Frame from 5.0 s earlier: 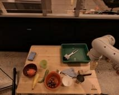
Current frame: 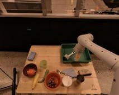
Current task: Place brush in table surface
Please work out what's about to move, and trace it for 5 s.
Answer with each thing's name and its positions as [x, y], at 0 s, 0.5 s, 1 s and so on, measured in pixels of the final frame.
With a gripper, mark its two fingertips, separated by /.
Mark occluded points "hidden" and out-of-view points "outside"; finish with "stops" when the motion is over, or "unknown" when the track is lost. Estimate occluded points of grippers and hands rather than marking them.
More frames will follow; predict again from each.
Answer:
white dish brush with black bristles: [70, 55] [70, 55] [70, 55] [70, 55] [70, 55] [70, 55] [70, 55] [70, 55] [72, 56] [73, 54] [74, 52]
robot's right gripper: [76, 60]/[74, 50] [75, 60]/[74, 50] [73, 58]/[72, 48] [72, 57]/[71, 47] [73, 59]/[72, 50] [73, 60]/[72, 51] [73, 60]/[71, 51] [72, 58]/[72, 54] [73, 56]/[73, 56] [74, 54]/[74, 54] [75, 52]/[75, 52]

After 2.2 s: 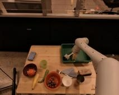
white dish brush with black bristles: [70, 55] [70, 55] [70, 55] [71, 56] [72, 55] [73, 53] [73, 52] [72, 53] [71, 54] [69, 55] [68, 56]
robot's right gripper: [73, 59]/[72, 50] [73, 60]/[72, 51] [72, 59]/[71, 53] [72, 57]/[72, 55] [74, 56]/[74, 55] [75, 54]/[75, 53] [75, 51]/[75, 51] [74, 53]/[74, 49] [73, 53]/[73, 52] [71, 56]/[70, 52] [69, 56]/[69, 54]

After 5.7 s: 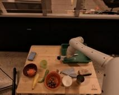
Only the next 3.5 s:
robot's right gripper: [68, 59]/[66, 54] [67, 57]/[66, 55] [68, 55]/[67, 54] [69, 58]/[67, 52] [69, 61]/[66, 51] [69, 62]/[65, 52] [68, 60]/[66, 56] [68, 57]/[67, 56]

